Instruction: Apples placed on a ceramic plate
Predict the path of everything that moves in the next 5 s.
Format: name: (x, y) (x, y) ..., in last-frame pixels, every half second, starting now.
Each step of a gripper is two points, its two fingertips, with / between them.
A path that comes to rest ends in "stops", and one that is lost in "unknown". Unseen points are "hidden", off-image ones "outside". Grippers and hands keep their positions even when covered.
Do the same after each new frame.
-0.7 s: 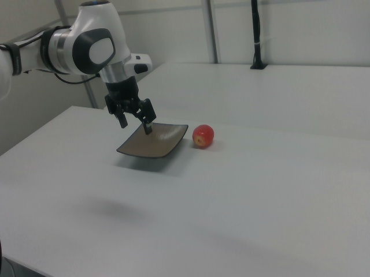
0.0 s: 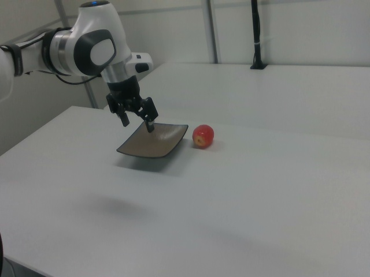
red apple: (203, 136) (203, 136) (203, 136) (203, 136) (203, 136) (204, 136) (206, 136) (203, 131) (196, 118) (188, 107) (175, 122)
gripper: (152, 130)/(129, 125) (181, 124)/(159, 121) (198, 115)/(177, 112) (211, 122)/(190, 119) (220, 124)/(199, 122) (215, 127)/(194, 125) (215, 133)/(195, 132) (213, 136)/(199, 135) (212, 123)/(197, 122) (194, 107)/(180, 107) (178, 123)/(164, 122)

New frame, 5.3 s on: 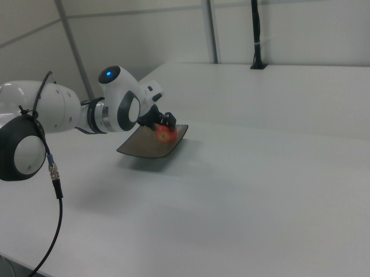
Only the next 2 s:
red apple: (166, 133) (164, 135) (163, 137) (161, 138) (160, 139)
gripper: (173, 129)/(157, 129) (172, 134)/(151, 133) (159, 134)/(138, 134) (153, 126)/(131, 123) (145, 122)/(123, 117)

